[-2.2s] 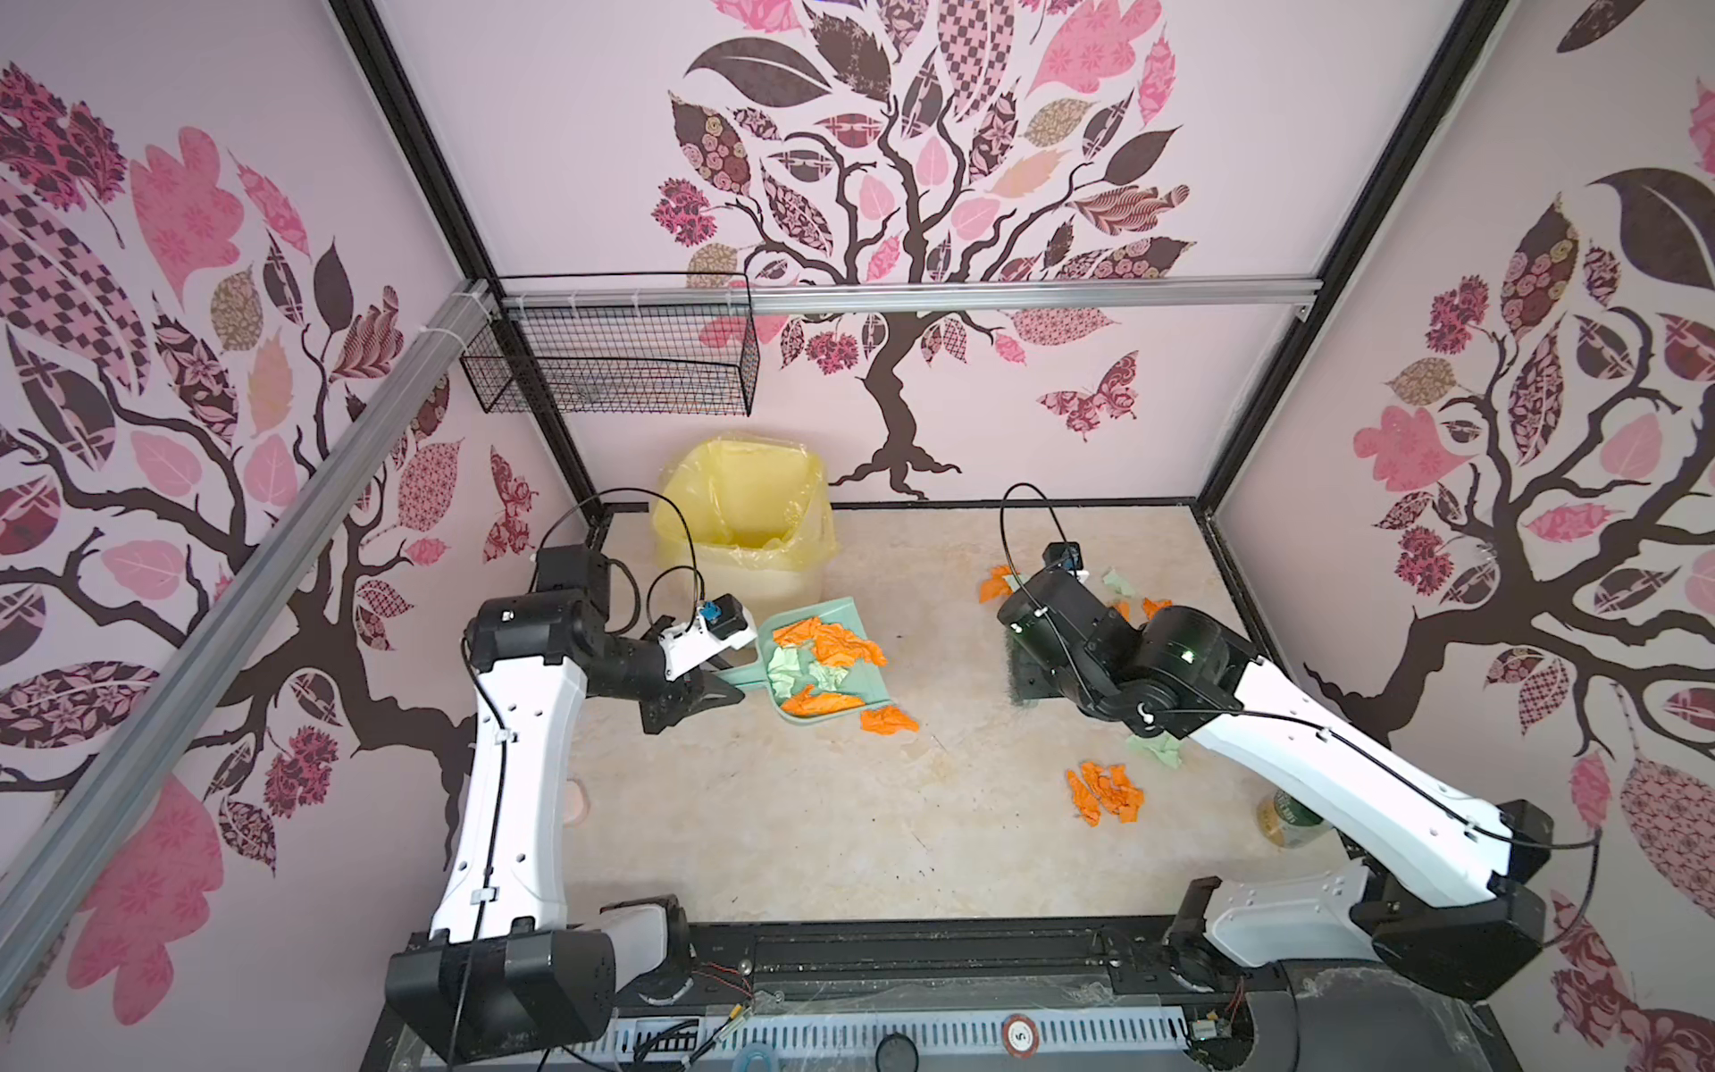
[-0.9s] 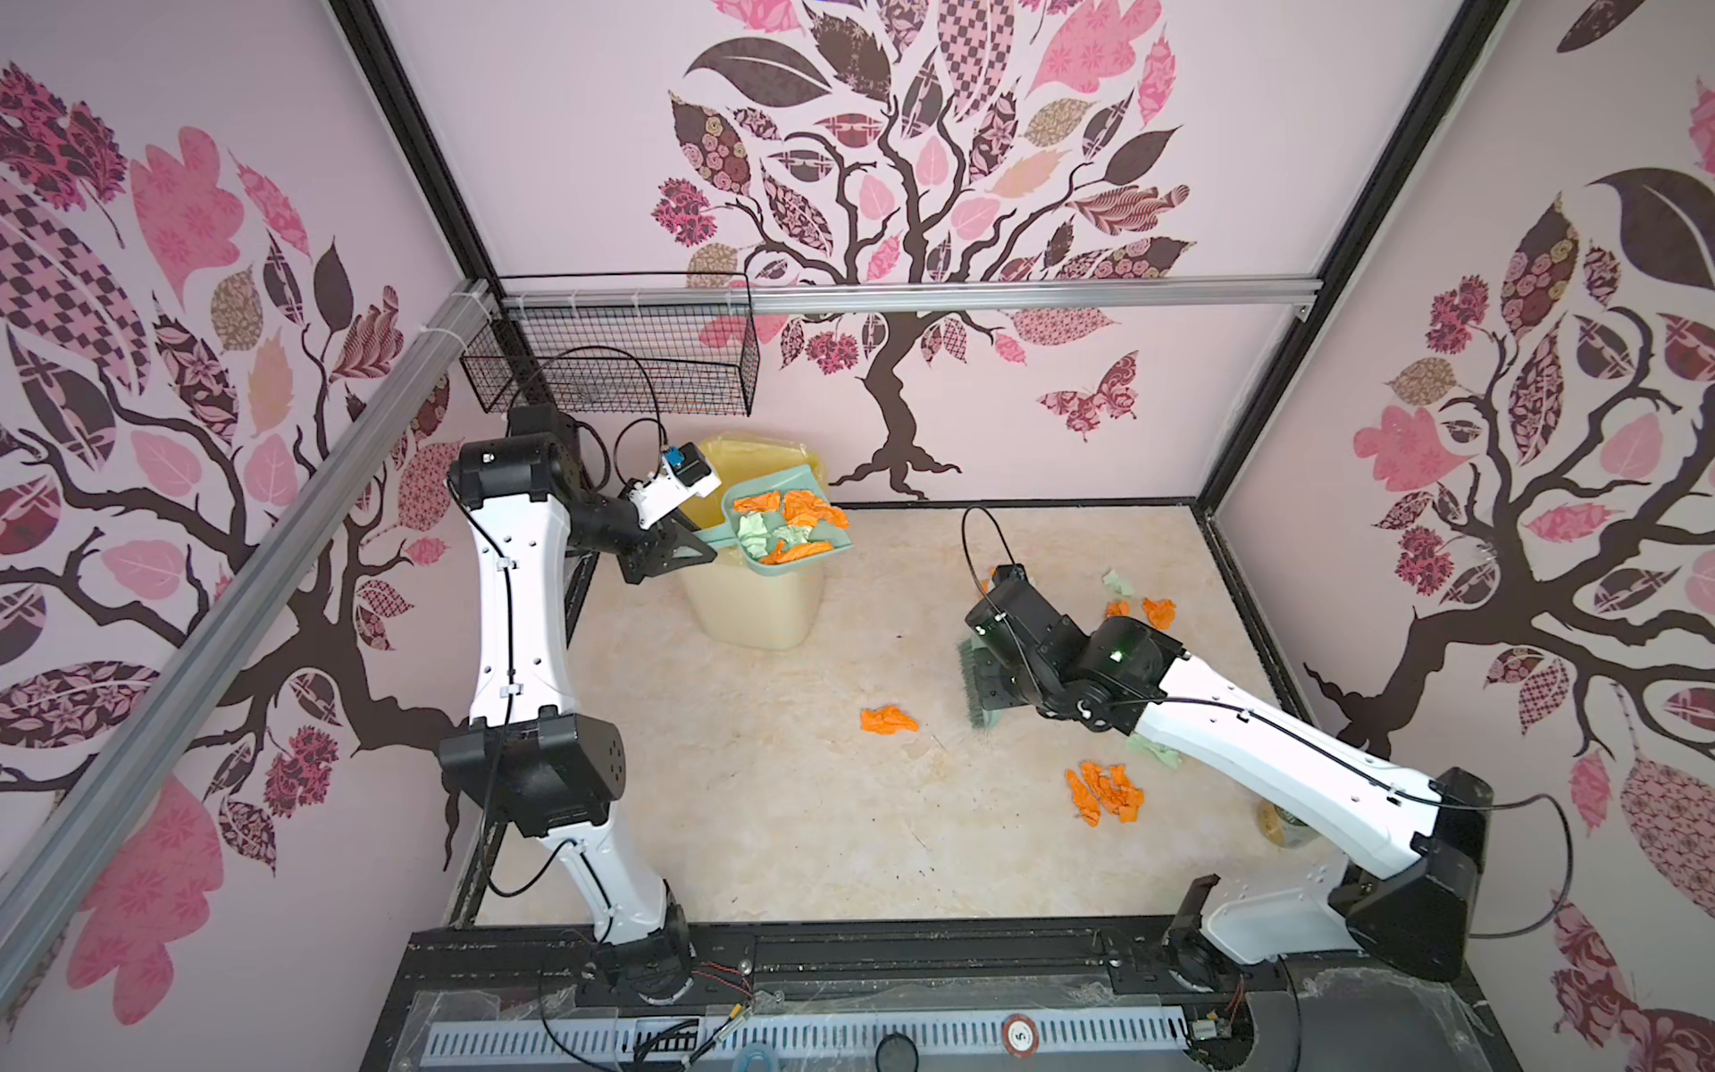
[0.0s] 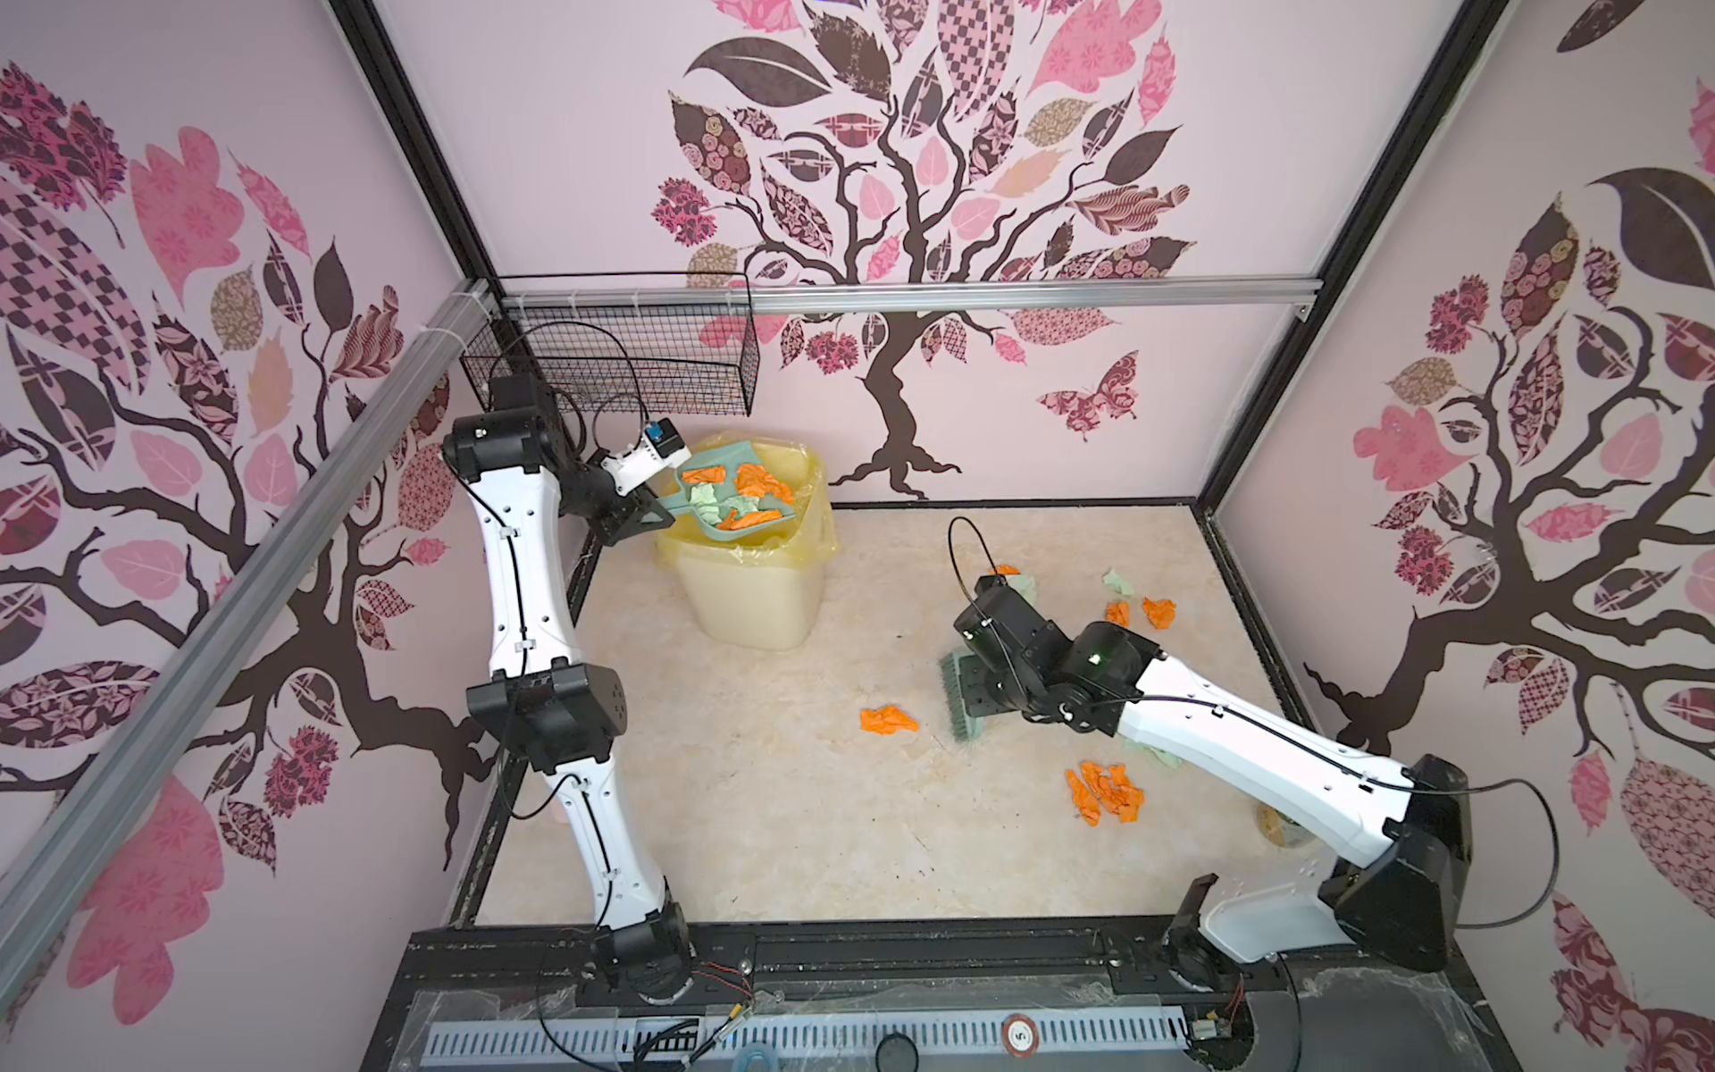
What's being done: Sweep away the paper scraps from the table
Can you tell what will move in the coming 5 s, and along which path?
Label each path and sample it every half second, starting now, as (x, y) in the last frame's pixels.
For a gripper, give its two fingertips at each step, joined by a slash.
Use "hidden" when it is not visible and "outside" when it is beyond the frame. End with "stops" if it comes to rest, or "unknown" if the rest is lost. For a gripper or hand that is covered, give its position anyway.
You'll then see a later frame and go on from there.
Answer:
green dustpan: (726, 496) (720, 500) (709, 485) (702, 470) (729, 562) (775, 721) (793, 783) (801, 753) (833, 758) (849, 749) (849, 746)
orange paper scrap: (1000, 584) (1000, 584) (1000, 584) (1000, 584) (1000, 584) (1000, 584) (997, 587) hidden hidden (925, 686) (925, 686)
green paper scrap: (1021, 598) (1021, 598) (1021, 598) (1021, 598) (1021, 598) (1021, 598) (1018, 603) hidden (954, 724) stops
robot's left gripper: (653, 507)/(661, 520) (654, 510)/(659, 525) (634, 471)/(639, 489) (623, 463)/(628, 482) (631, 513)/(639, 534) (707, 763)/(713, 781) (728, 795)/(733, 810) (738, 763)/(742, 778) (769, 764)/(773, 779) (787, 751)/(790, 766) (787, 748)/(790, 763)
robot's right gripper: (975, 676)/(980, 675) (970, 683)/(975, 682) (973, 691)/(978, 690) (976, 689)/(981, 688) (991, 582)/(996, 580) (1041, 483)/(1045, 479) (1013, 538)/(1016, 535) (975, 611)/(977, 607) (952, 671)/(954, 667) (1073, 565)/(1077, 562) (1120, 555)/(1123, 552)

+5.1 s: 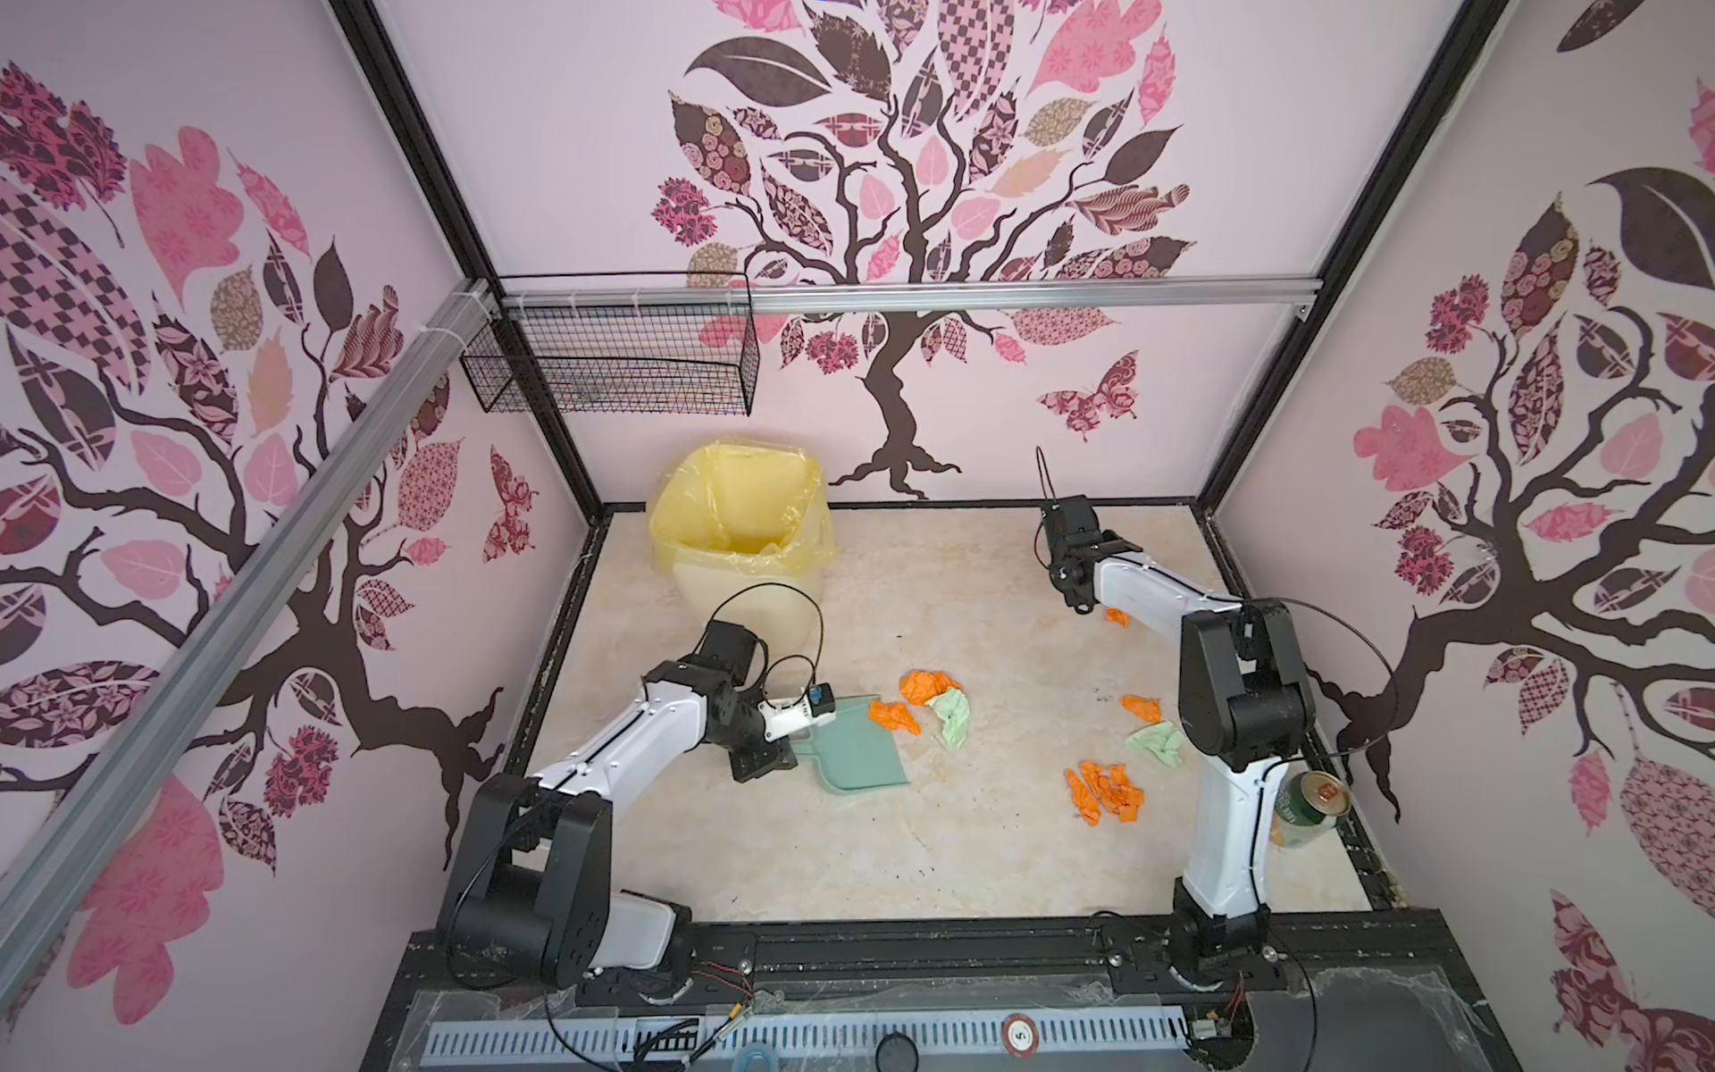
green dustpan: (849, 745) (849, 742) (849, 742) (856, 741) (863, 738) (876, 738) (886, 739) (885, 735) (887, 726) (874, 688) (849, 641)
green hand brush: hidden hidden hidden hidden hidden (983, 729) (931, 724) (950, 701) (1026, 680) (1043, 690) (1044, 696)
orange paper scrap: (892, 718) (892, 718) (892, 718) (890, 718) (886, 718) (880, 723) (873, 729) (873, 728) (876, 721) (855, 681) (826, 635)
orange paper scrap: (925, 686) (924, 687) (922, 689) hidden hidden (893, 707) (882, 710) (887, 705) (899, 688) (888, 648) (867, 606)
green paper scrap: (949, 716) (949, 716) (949, 721) hidden hidden (911, 753) (887, 762) (890, 761) (899, 750) (881, 716) (856, 669)
green paper scrap: hidden hidden hidden hidden hidden hidden hidden hidden (929, 683) (921, 660) (931, 646)
orange paper scrap: (1117, 614) hidden hidden hidden hidden (925, 722) (904, 733) (905, 729) (913, 716) (899, 679) (875, 633)
orange paper scrap: hidden hidden hidden hidden hidden (958, 748) (922, 753) (922, 747) (939, 740) (928, 703) (911, 654)
orange paper scrap: (1088, 791) (1088, 791) (1088, 791) (1083, 791) (1076, 791) (1039, 791) (980, 793) stops
robot's left gripper: (787, 748)/(790, 763) (787, 746)/(791, 761) (787, 746)/(791, 760) (791, 749)/(795, 763) (800, 742)/(804, 756) (807, 743)/(811, 757) (822, 745)/(826, 759) (825, 742)/(830, 756) (828, 741)/(833, 755) (808, 691)/(814, 709) (777, 676)/(781, 693)
robot's right gripper: (1119, 564)/(1122, 561) (1078, 611)/(1081, 608) (977, 683)/(980, 678) (951, 674)/(954, 669) (1023, 673)/(1028, 670) (957, 703)/(962, 700) (916, 702)/(921, 700) (934, 679)/(939, 677) (1026, 648)/(1032, 646) (1042, 663)/(1048, 661) (1039, 669)/(1044, 667)

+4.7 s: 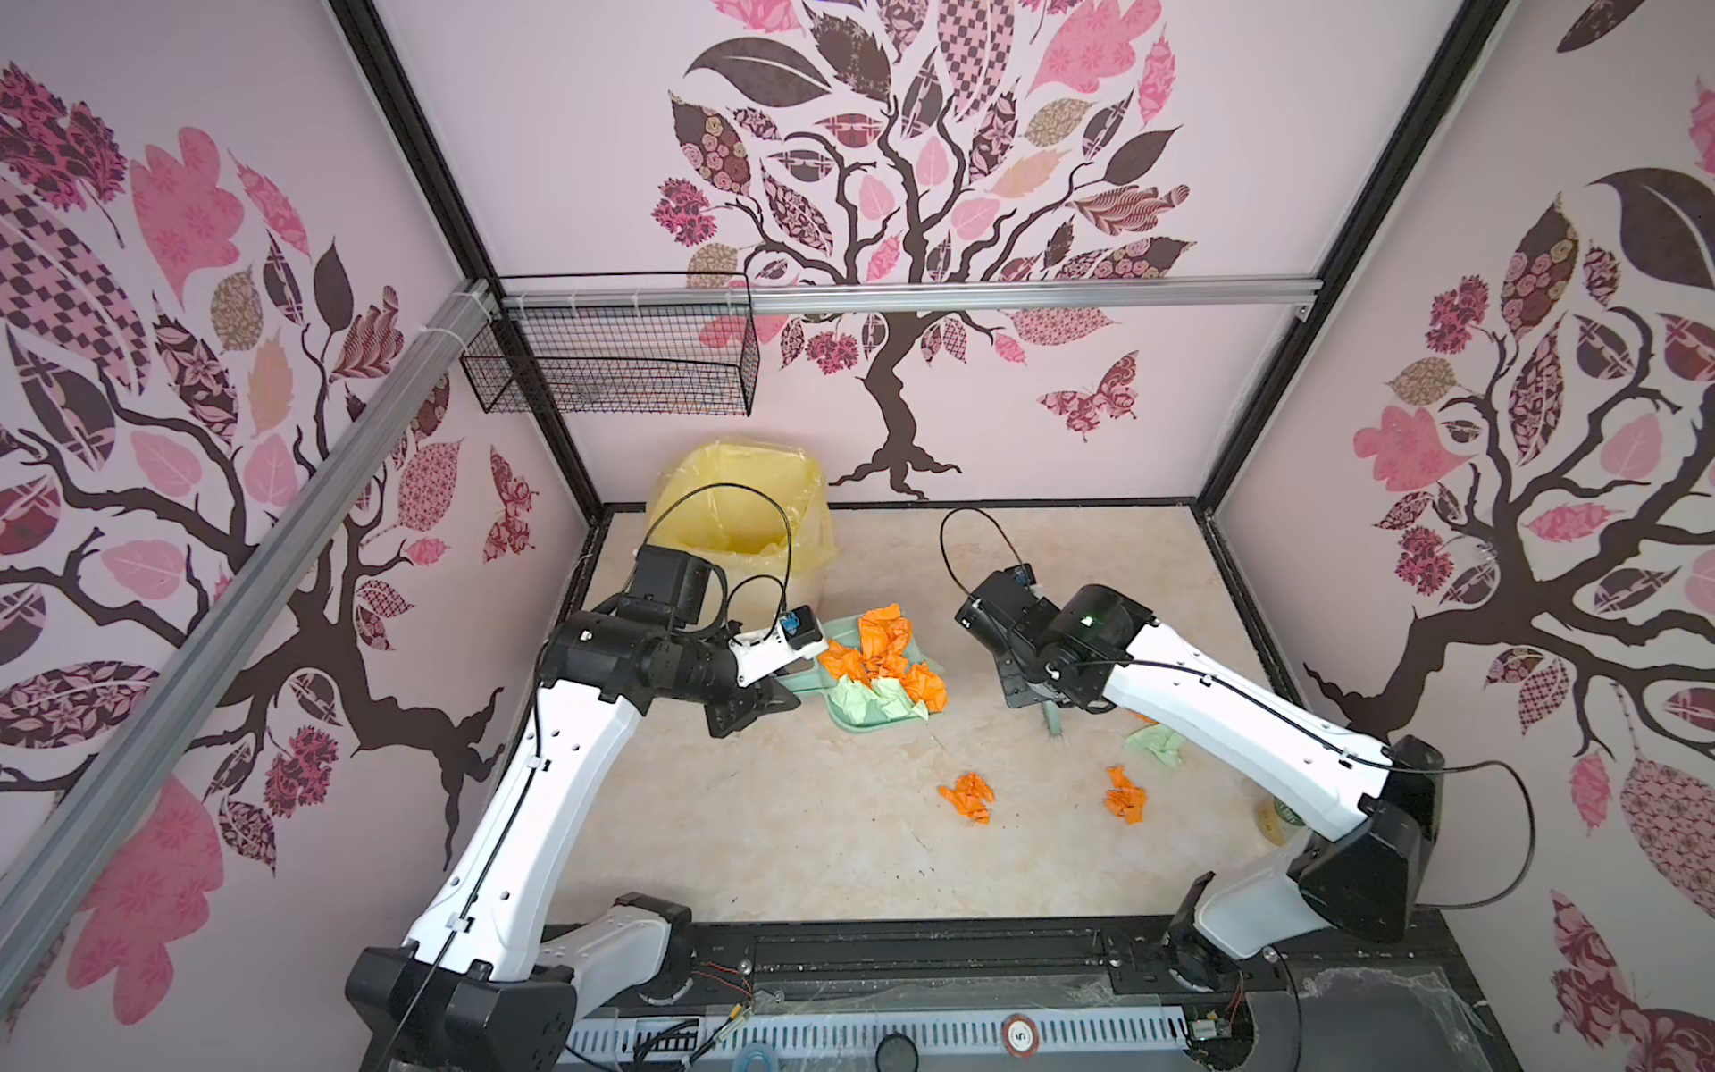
green dustpan: (868, 670) (836, 622) (785, 528) (734, 490) (706, 497) (698, 500) (694, 485) (692, 432) (766, 657) (788, 701) (805, 717)
orange paper scrap: (844, 662) (815, 616) (766, 525) (715, 485) (685, 492) hidden hidden hidden hidden hidden hidden
orange paper scrap: (882, 630) (857, 590) (812, 498) (756, 461) (724, 477) (735, 502) hidden hidden hidden hidden hidden
green paper scrap: (871, 699) (847, 649) (804, 557) (753, 508) (719, 520) (713, 528) hidden hidden hidden hidden hidden
orange paper scrap: (892, 662) (863, 614) (817, 523) (764, 480) (734, 493) (740, 520) hidden hidden hidden hidden hidden
orange paper scrap: (922, 686) (903, 632) (860, 536) (802, 489) (765, 508) (760, 528) hidden hidden hidden hidden hidden
robot's left gripper: (788, 683)/(793, 700) (756, 641)/(762, 658) (709, 555)/(717, 571) (670, 513)/(678, 526) (628, 510)/(636, 523) (645, 495)/(649, 513) (627, 465)/(628, 485) (599, 431)/(608, 453) (687, 676)/(693, 695) (721, 738)/(727, 755) (733, 724)/(738, 739)
robot's right gripper: (1038, 667)/(1044, 666) (1041, 672)/(1046, 670) (1040, 681)/(1046, 679) (1038, 683)/(1043, 682) (1033, 684)/(1038, 683) (1030, 683)/(1035, 682) (1032, 693)/(1037, 691) (1021, 666)/(1026, 664) (954, 563)/(957, 559) (943, 629)/(943, 625) (950, 724)/(950, 718)

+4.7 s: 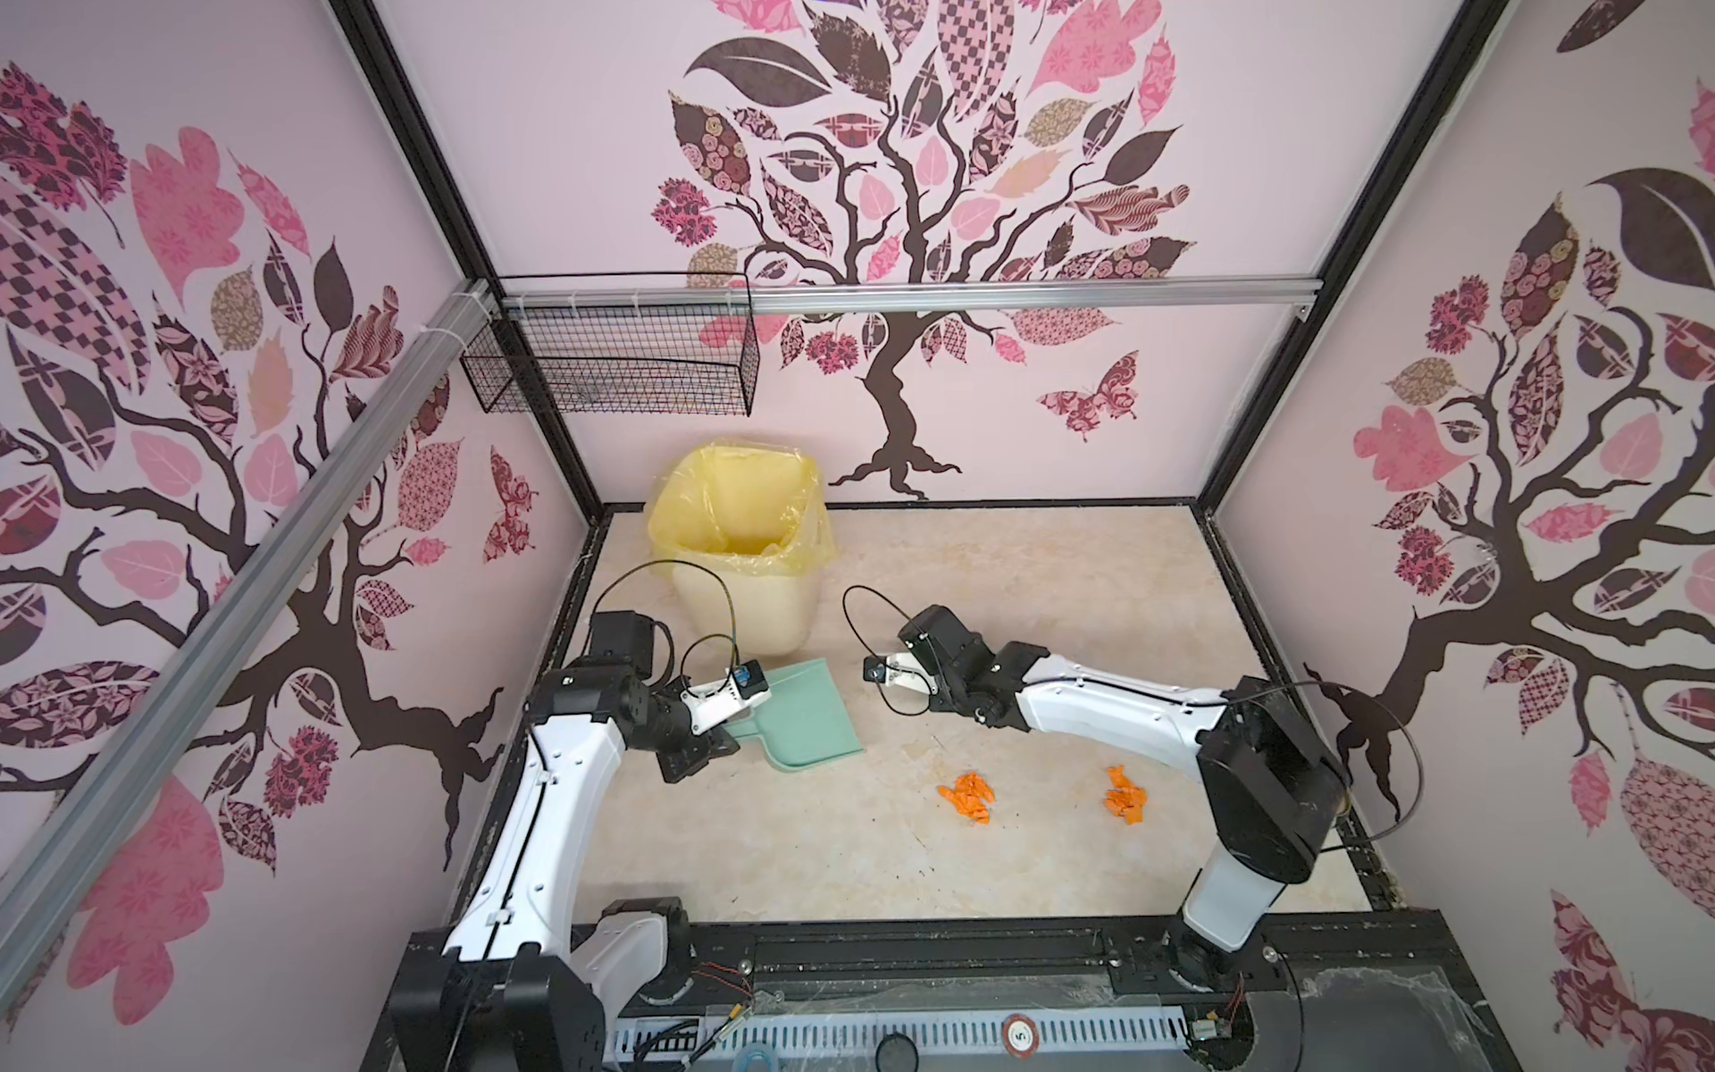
green dustpan: (796, 716) (812, 718) (835, 743) (861, 777) (874, 775) (874, 775) (874, 777) stops
green hand brush: hidden hidden hidden (1168, 723) (1076, 724) (986, 768) (1098, 734) (1153, 795) (1072, 788) (997, 774) (959, 762)
green paper scrap: hidden (978, 761) (978, 761) (978, 761) (978, 761) hidden (951, 769) (951, 769) (947, 770) (916, 772) (884, 773)
orange paper scrap: hidden hidden hidden (1144, 716) hidden hidden (941, 742) (941, 742) (938, 743) (918, 750) (898, 756)
green paper scrap: hidden hidden hidden (1150, 742) (1077, 745) (997, 785) (997, 783) (997, 783) (990, 783) (948, 789) (911, 793)
orange paper scrap: (967, 796) (967, 796) (967, 796) (967, 796) (966, 797) (951, 809) (951, 809) (951, 809) (947, 810) (913, 812) (880, 813)
orange paper scrap: (1123, 791) (1123, 791) (1123, 791) (1123, 791) (1123, 791) (1123, 791) (1123, 792) (1113, 795) (1055, 787) (981, 779) (939, 774)
small orange paper scrap: (1128, 804) (1128, 804) (1128, 804) (1128, 804) (1128, 804) (1128, 804) (1128, 804) (1118, 803) (1058, 797) (986, 788) (947, 783)
robot's left gripper: (727, 730)/(733, 746) (738, 721)/(743, 737) (775, 773)/(778, 789) (799, 782)/(802, 798) (808, 779)/(811, 795) stops
robot's right gripper: (939, 661)/(939, 656) (970, 740)/(970, 734) (1144, 650)/(1148, 647) (1144, 697)/(1148, 694) (1047, 698)/(1051, 694) (964, 747)/(967, 743) (1102, 700)/(1108, 698) (1140, 767)/(1145, 765) (1045, 754)/(1050, 752) (974, 743)/(979, 741) (942, 739)/(947, 737)

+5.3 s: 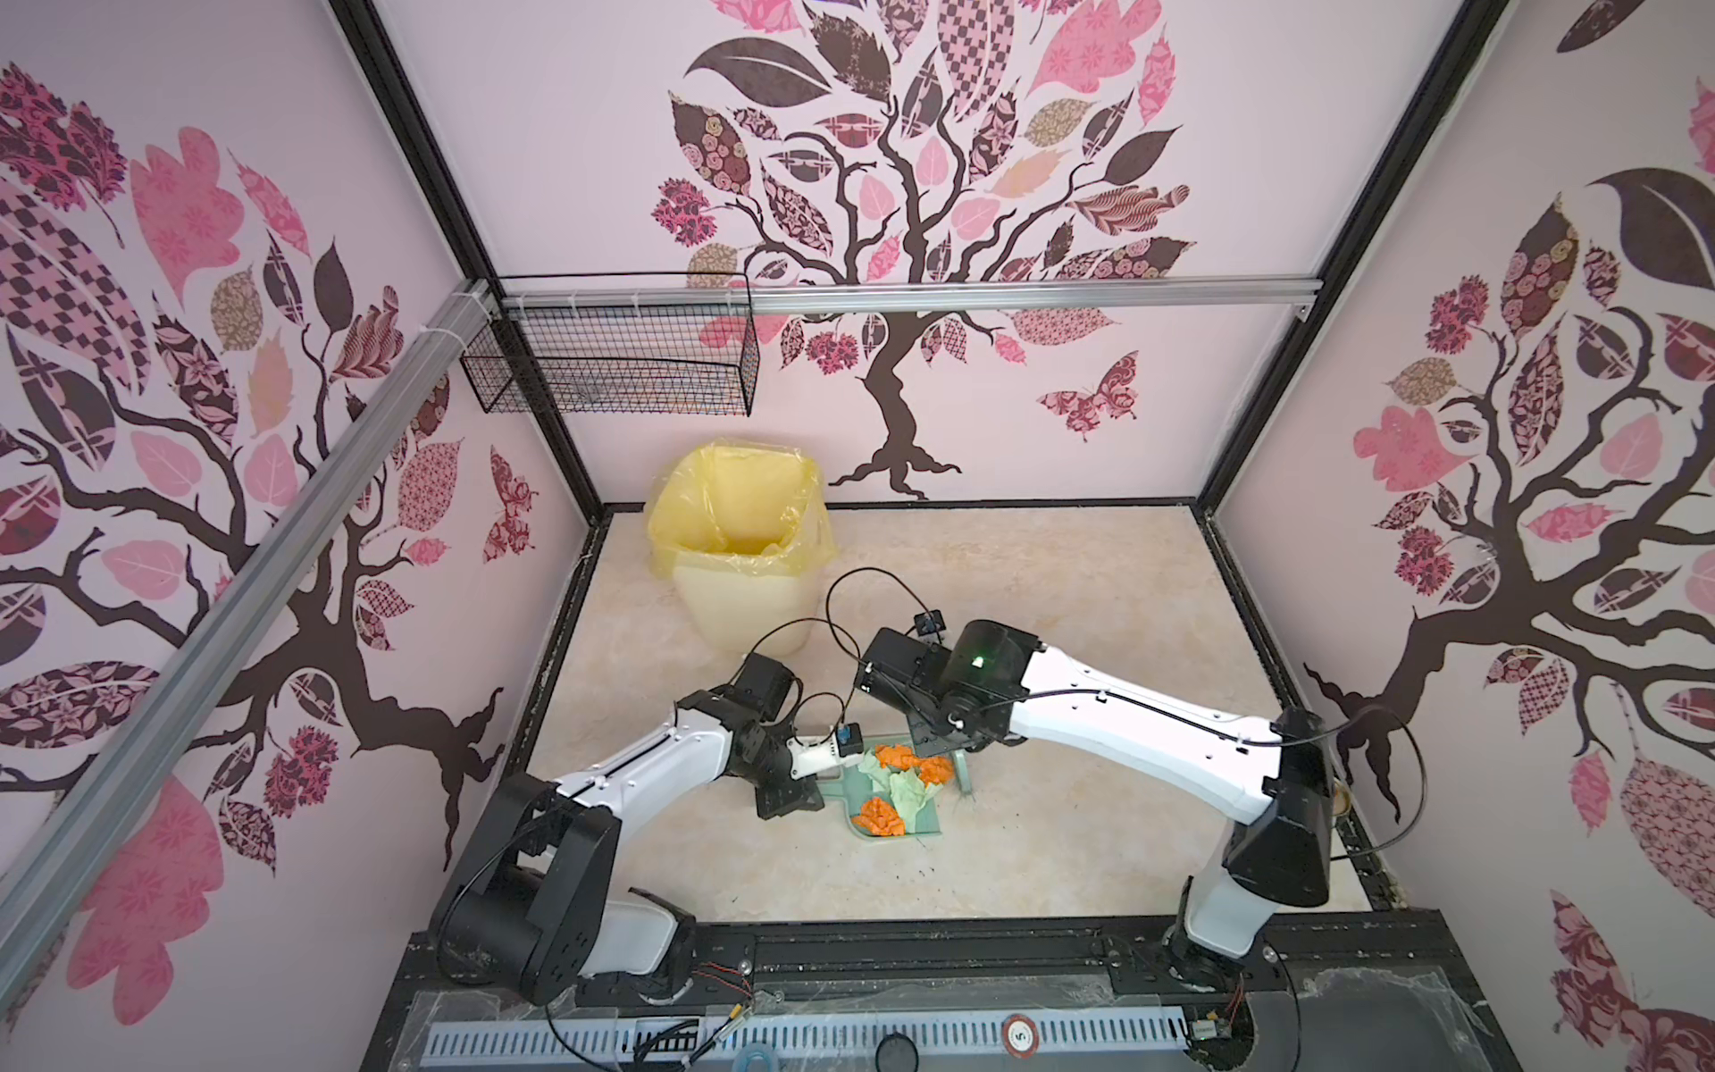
green dustpan: (882, 788) (892, 758) (881, 693) (850, 593) (800, 517) (731, 481) (712, 492) (699, 498) (692, 473) (741, 532) (811, 661)
green hand brush: (954, 753) (1048, 716) (1059, 714) (1072, 713) (1076, 718) (1068, 721) stops
green paper scrap: (879, 775) (884, 748) (871, 683) (835, 589) (779, 518) (712, 488) (693, 500) (697, 519) hidden hidden hidden
orange paper scrap: (895, 756) (898, 729) (886, 660) (853, 567) (800, 497) (729, 464) (713, 481) (734, 519) hidden hidden hidden
green paper scrap: (908, 793) (922, 764) (914, 697) (885, 596) (834, 518) (768, 479) (747, 500) (729, 520) hidden hidden hidden
orange paper scrap: (879, 815) (890, 791) (884, 729) (859, 629) (814, 547) (749, 506) (727, 521) (734, 537) hidden hidden hidden
orange paper scrap: (932, 769) (957, 750) (959, 733) stops
robot's left gripper: (816, 789)/(818, 804) (821, 765)/(824, 781) (804, 705)/(809, 722) (776, 651)/(781, 668) (721, 524)/(728, 539) (657, 500)/(666, 513) (630, 503)/(638, 517) (639, 494)/(642, 511) (613, 471)/(613, 490) (630, 472)/(636, 494) (733, 694)/(738, 712)
robot's right gripper: (947, 721)/(953, 720) (1038, 692)/(1044, 690) (1050, 690)/(1055, 689) (1069, 679)/(1075, 678) (1072, 694)/(1077, 692) (1062, 694)/(1068, 693) (1058, 695)/(1064, 694) (1053, 697)/(1058, 695) (1053, 703)/(1059, 701) (1053, 703)/(1058, 702) (1054, 685)/(1060, 683)

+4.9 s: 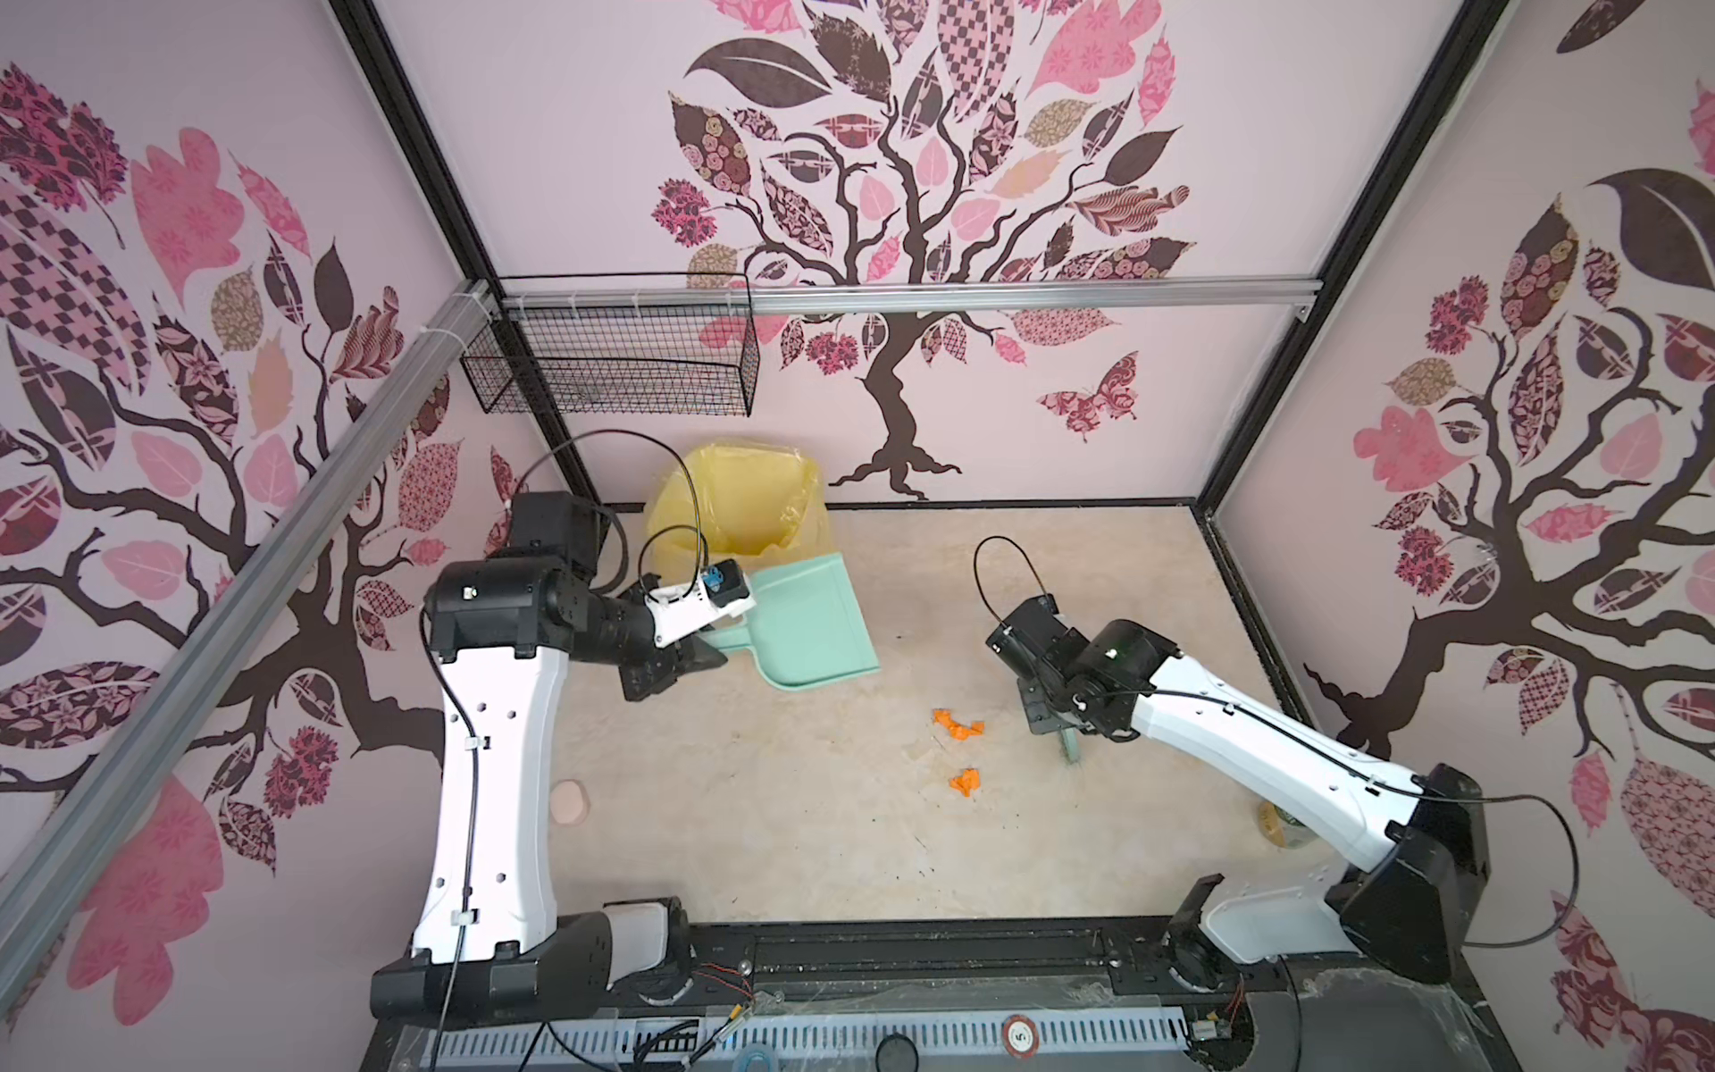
green dustpan: (801, 624) (839, 760) (844, 744) (842, 764) (841, 771) (854, 779) (871, 788) (874, 785) (881, 772) (889, 723) (854, 611)
green hand brush: (1064, 721) (1054, 693) (1032, 673) hidden hidden hidden (1029, 775) (962, 770) (953, 741) (1046, 687) (1056, 721)
orange paper scrap: (957, 724) (957, 724) (957, 724) hidden hidden hidden (954, 772) (912, 770) (892, 757) (907, 700) (866, 586)
small orange paper scrap: (967, 780) (967, 780) (967, 780) (967, 780) hidden hidden (962, 796) (923, 804) (903, 799) (913, 751) (872, 646)
robot's left gripper: (712, 637)/(718, 656) (768, 783)/(774, 799) (777, 760)/(783, 775) (775, 782)/(781, 797) (775, 784)/(780, 798) (781, 784)/(785, 800) (806, 786)/(807, 802) (809, 784)/(812, 800) (818, 777)/(822, 792) (823, 740)/(828, 755) (772, 644)/(780, 662)
robot's right gripper: (1058, 695)/(1063, 693) (1041, 667)/(1045, 665) (1003, 651)/(1007, 648) (971, 696)/(973, 691) (964, 745)/(966, 739) (1008, 704)/(1012, 700) (1019, 743)/(1024, 741) (922, 746)/(927, 745) (934, 717)/(940, 716) (1071, 674)/(1077, 674) (1060, 695)/(1065, 695)

